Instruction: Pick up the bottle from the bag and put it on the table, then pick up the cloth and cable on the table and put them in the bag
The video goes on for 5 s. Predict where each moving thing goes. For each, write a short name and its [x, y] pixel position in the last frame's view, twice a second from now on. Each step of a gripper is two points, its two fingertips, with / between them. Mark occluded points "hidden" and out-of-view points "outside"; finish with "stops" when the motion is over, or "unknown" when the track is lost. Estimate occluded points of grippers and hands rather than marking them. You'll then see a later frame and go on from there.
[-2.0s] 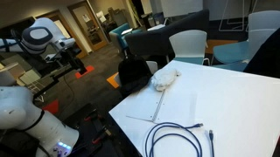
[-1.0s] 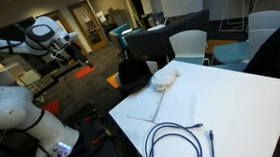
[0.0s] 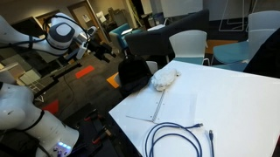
gripper: [116, 56]/[110, 61] [119, 57]/[112, 62] [129, 59]/[122, 63] [140, 64]/[132, 69] [143, 67]/[134, 71] [143, 67]/[135, 71] [142, 69]/[134, 72] [142, 71]/[134, 74] [144, 71]/[136, 76] [147, 71]/[139, 76] [147, 71]/[140, 77]

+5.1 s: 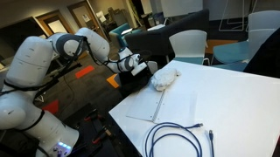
gripper: [147, 71]/[140, 77] [148, 73]/[141, 78] [147, 75]/[142, 78] [144, 76]/[142, 77] [144, 77]/[142, 77] [143, 75]/[140, 76] [141, 73]/[138, 74] [140, 72]/[138, 72] [138, 77]/[135, 77] [144, 73]/[139, 76] [148, 70]/[140, 75]

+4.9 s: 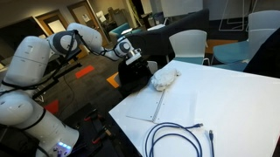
gripper: [148, 70]/[140, 75] [146, 71]/[138, 77] [145, 71]/[139, 77] [146, 70]/[140, 76] [143, 72]/[141, 78] [144, 71]/[142, 77] [147, 71]/[145, 77] [147, 71]/[146, 77] [148, 73]/[147, 75] [147, 74]/[147, 75] [145, 73]/[144, 74]

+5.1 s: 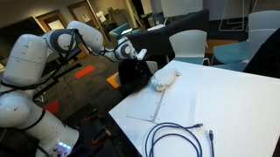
dark purple bottle: hidden [143, 78] [140, 72] [138, 68] [136, 63] [140, 61] [144, 58] [150, 57] [158, 61] [168, 65] [176, 66]
gripper: [144, 72]/[143, 73] [141, 67]/[140, 68] [138, 59]/[137, 60] [136, 54]/[135, 56] [134, 49]/[132, 51] [134, 46]/[132, 47] [139, 43]/[137, 45] [146, 39]/[144, 41] [154, 42]/[152, 44] [164, 46]/[162, 48] [174, 47]/[171, 50]

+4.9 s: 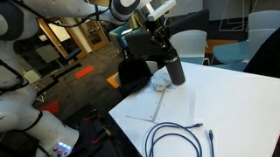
dark purple bottle: [174, 66] [182, 65] [184, 66] stops
gripper: [171, 47]/[169, 50] [180, 48]/[177, 50] [183, 51]/[181, 53] [185, 47]/[180, 52] [187, 34]/[177, 44] [181, 30]/[172, 39] [160, 37]/[154, 44] [157, 55]/[154, 61] [160, 69]/[158, 75] [162, 70]/[161, 74] [162, 71]/[161, 71]

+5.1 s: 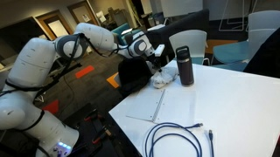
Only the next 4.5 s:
white cloth: [164, 77] [158, 73] [146, 66] [135, 63] [131, 66] [132, 69] [133, 71] [133, 71] [133, 72] [133, 75]
gripper: [161, 71]/[161, 71] [154, 66]/[154, 66] [140, 58]/[140, 59] [127, 57]/[127, 57] [126, 61]/[126, 62] [125, 69]/[125, 70] [129, 68]/[131, 71] [131, 61]/[133, 66] [132, 66]/[133, 68] [134, 73]/[134, 74]

